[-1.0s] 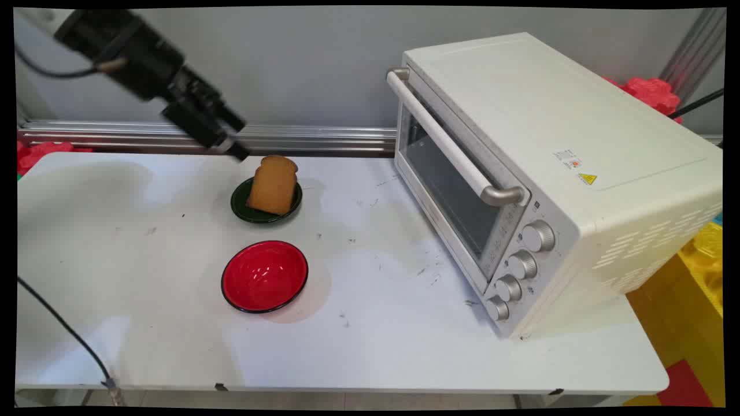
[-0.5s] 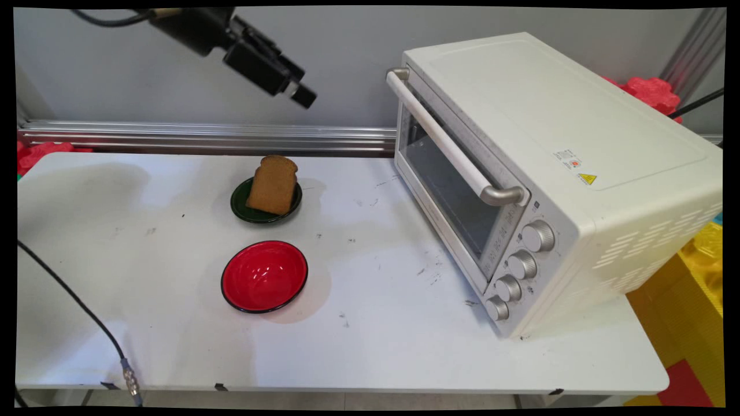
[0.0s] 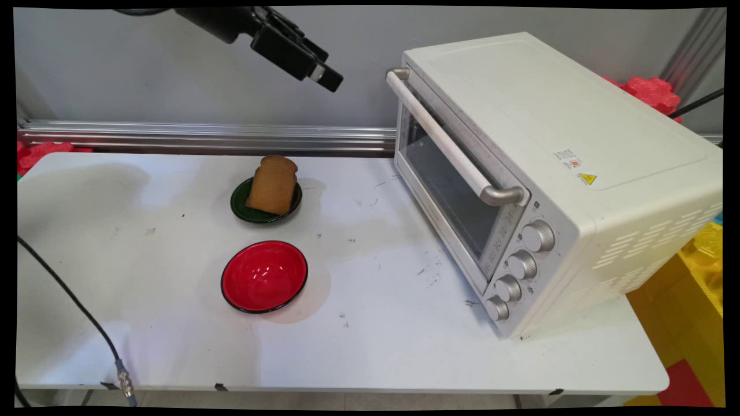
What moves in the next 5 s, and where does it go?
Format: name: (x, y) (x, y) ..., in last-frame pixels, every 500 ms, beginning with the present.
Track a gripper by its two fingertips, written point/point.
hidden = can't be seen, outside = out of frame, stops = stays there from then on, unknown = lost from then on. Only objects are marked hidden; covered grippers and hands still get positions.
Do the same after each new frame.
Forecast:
toaster oven door with handle: (451, 173) (451, 173) (451, 173) (451, 173) (451, 173) (451, 173) (451, 173) (451, 173) (449, 174) (440, 177) (426, 182)
black robot gripper: (336, 86)/(326, 58) (348, 86)/(343, 67) (351, 87)/(350, 80) (384, 82)/(385, 78) (416, 92)/(418, 88) (438, 104)/(442, 98) (442, 114)/(448, 108) (443, 122)/(450, 116) (440, 128)/(447, 122) (425, 137)/(433, 130) (401, 150)/(409, 144)

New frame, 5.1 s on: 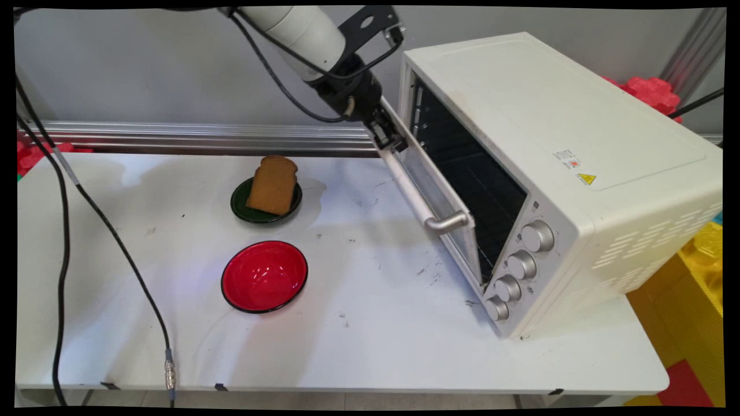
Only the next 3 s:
toaster oven door with handle: (424, 183) (412, 189) (404, 195) (397, 202) (390, 209) (386, 216) (382, 223)
black robot gripper: (398, 151)/(406, 146) (379, 161)/(388, 156) (365, 172)/(373, 166) (354, 184)/(362, 178) (343, 195)/(351, 189) (333, 204)/(341, 198) (322, 210)/(330, 204)

